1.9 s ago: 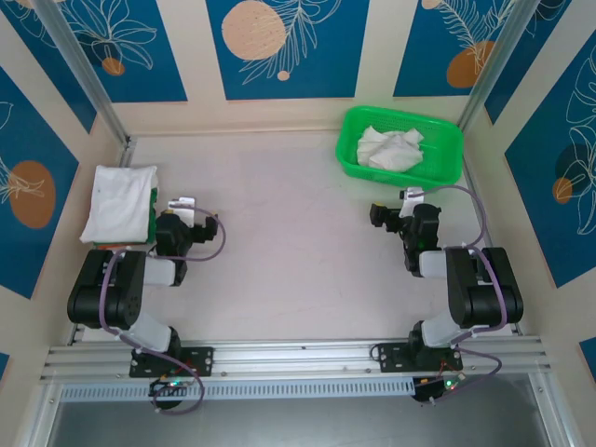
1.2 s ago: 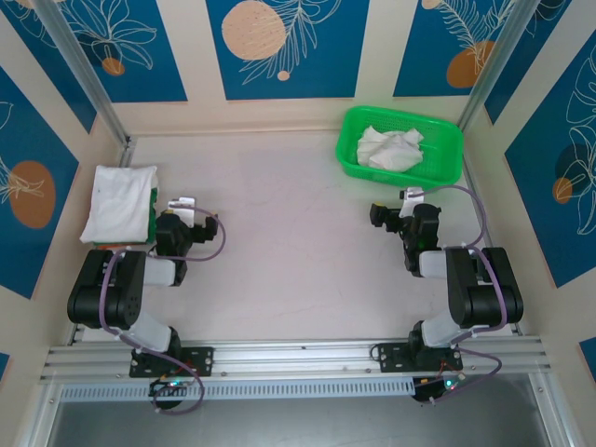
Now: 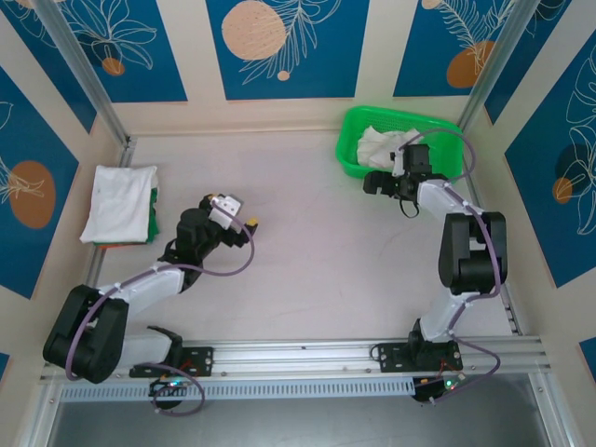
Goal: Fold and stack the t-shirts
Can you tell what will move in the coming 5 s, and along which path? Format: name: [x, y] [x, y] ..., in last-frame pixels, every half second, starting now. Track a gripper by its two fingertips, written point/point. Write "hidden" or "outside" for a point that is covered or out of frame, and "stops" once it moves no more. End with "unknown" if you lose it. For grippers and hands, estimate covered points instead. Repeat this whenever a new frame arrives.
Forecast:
white printed t-shirt: [389, 150] [390, 143] [393, 142] [392, 142] [391, 143] [371, 117] [346, 84] [326, 126] [329, 163] [333, 200] [324, 205]
green plastic basket: [399, 146] [405, 142] [410, 140] stops
robot's left gripper: [225, 199]/[253, 218] [225, 201]/[253, 219] [226, 202]/[254, 220] [241, 200]/[267, 220] [246, 203]/[271, 225] [247, 201]/[273, 223] [239, 202]/[267, 223] [213, 206]/[245, 221] [258, 203]/[286, 214] [297, 229]/[306, 230] [315, 196]/[315, 196]
robot's right gripper: [370, 184]/[398, 188] [389, 176]/[417, 182] [391, 170]/[420, 176] [382, 137]/[411, 140] [395, 144]/[398, 145] [396, 103]/[397, 103] [367, 50]/[368, 50] [327, 142]/[328, 142] [357, 181]/[366, 183] [373, 197]/[386, 201] [372, 228]/[386, 234]

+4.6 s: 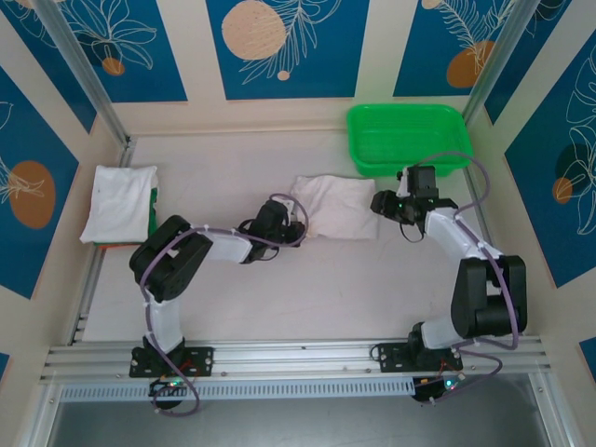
white printed t-shirt: [333, 208] [322, 204] [310, 200] [302, 190] [297, 171] [272, 206] [275, 218] [281, 216] [285, 214] stops
robot's left gripper: [304, 230]/[304, 230] [319, 176]/[319, 176] [309, 152]/[309, 152] [271, 147]/[271, 147] [215, 130]/[215, 130] [200, 137]/[200, 137] [228, 180]/[228, 180] [223, 166]/[251, 158] [243, 208]/[259, 198] [255, 226]/[263, 219] [259, 223]/[266, 216]
robot's right gripper: [376, 203]/[389, 208] [363, 229]/[379, 234] [335, 207]/[358, 206] [360, 196]/[362, 196] [372, 160]/[375, 159] [343, 181]/[345, 179] [318, 188]/[320, 188] [316, 175]/[335, 169] [333, 205]/[353, 199] [337, 212]/[358, 206] [337, 212]/[358, 206]

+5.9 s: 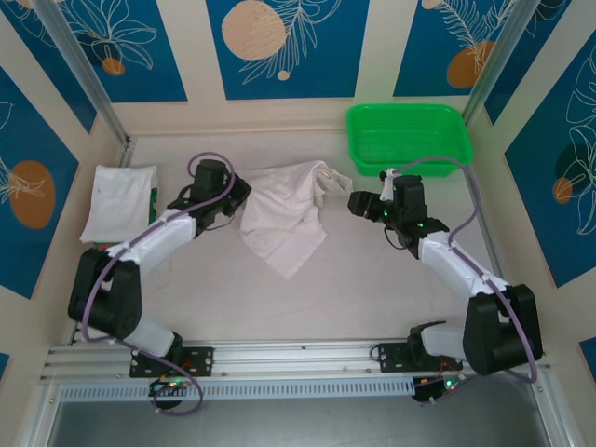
white printed t-shirt: [284, 211] [280, 213] [278, 214] [268, 214] [268, 203] [238, 151] [249, 180] [259, 209] [265, 226] [265, 226] [264, 214]
robot's left gripper: [247, 188]/[247, 188] [233, 192]/[233, 191] [229, 192]/[229, 192] [189, 187]/[189, 187] [173, 160]/[173, 160] [124, 85]/[124, 84] [176, 231]/[176, 231] [181, 246]/[181, 246] [181, 244]/[181, 244] [180, 243]/[180, 243] [176, 229]/[176, 229]
robot's right gripper: [352, 198]/[372, 201] [316, 202]/[331, 203] [299, 212]/[315, 213] [360, 205]/[360, 205] [380, 149]/[381, 149] [382, 77]/[383, 77] [363, 227]/[364, 227] [371, 242]/[388, 252] [365, 253]/[374, 262] [363, 251]/[363, 252] [374, 208]/[374, 209]

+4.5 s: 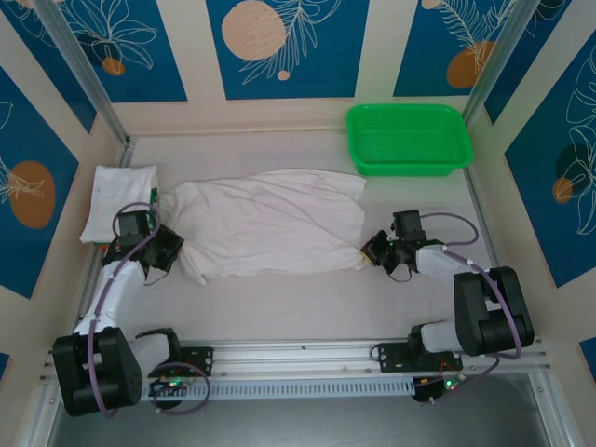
white printed t-shirt: [265, 226] [264, 214] [269, 227] [270, 232] [270, 232] [271, 232] [273, 221] [270, 240] [263, 199] [238, 95] [246, 156]
robot's left gripper: [180, 243]/[180, 243] [176, 229]/[176, 229] [166, 231]/[166, 231] [164, 230]/[164, 230] [164, 231]/[164, 231] [165, 231]/[165, 231] [159, 223]/[159, 223] [137, 205]/[137, 205] [153, 149]/[153, 148] [83, 15]/[83, 15] [139, 178]/[139, 178]
robot's right gripper: [363, 251]/[363, 252] [374, 208]/[375, 208] [353, 262]/[363, 272] [354, 277]/[370, 290] [344, 292]/[360, 302] [357, 300]/[358, 300] [380, 253]/[381, 253] [388, 213]/[389, 213] [336, 132]/[337, 132] [363, 17]/[364, 17] [368, 166]/[369, 167]

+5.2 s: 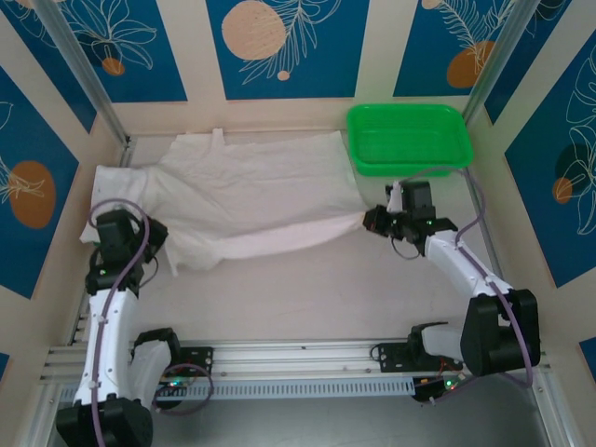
white printed t-shirt: [253, 197] [262, 211] [268, 216] [270, 220] stops
robot's left gripper: [159, 226]/[160, 226] [173, 270]/[173, 270] [170, 293]/[176, 281] [159, 247]/[185, 224] [180, 226]/[204, 206] [183, 233]/[207, 213] [187, 227]/[210, 207] [175, 227]/[198, 204] [176, 293]/[186, 274] [186, 292]/[187, 289] [182, 301]/[182, 301]
robot's right gripper: [365, 218]/[366, 219] [379, 248]/[380, 248] [385, 254]/[396, 263] [358, 211]/[378, 217] [328, 163]/[343, 166] [321, 167]/[337, 170] [317, 179]/[334, 181] [314, 176]/[332, 178] [322, 190]/[340, 191] [325, 195]/[344, 197] [357, 210]/[375, 217]

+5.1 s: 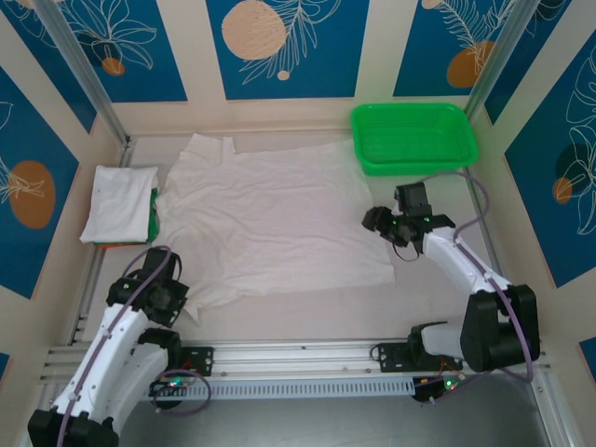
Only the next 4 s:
white printed t-shirt: [268, 222] [268, 222] [268, 222] [268, 225] [267, 225] [267, 215] [267, 207] [267, 204] [266, 202]
robot's left gripper: [179, 305]/[179, 305] [177, 307]/[177, 307] [178, 303]/[178, 303] [173, 302]/[173, 302] [160, 285]/[160, 285] [161, 262]/[161, 262] [161, 238]/[161, 238] [163, 218]/[163, 218] [165, 206]/[165, 206]
robot's right gripper: [368, 221]/[385, 230] [379, 268]/[394, 278] [379, 278]/[389, 285] [386, 281]/[386, 282] [393, 267]/[394, 268] [388, 236]/[389, 237] [379, 211]/[379, 212] [379, 200]/[379, 200] [377, 195]/[377, 196]

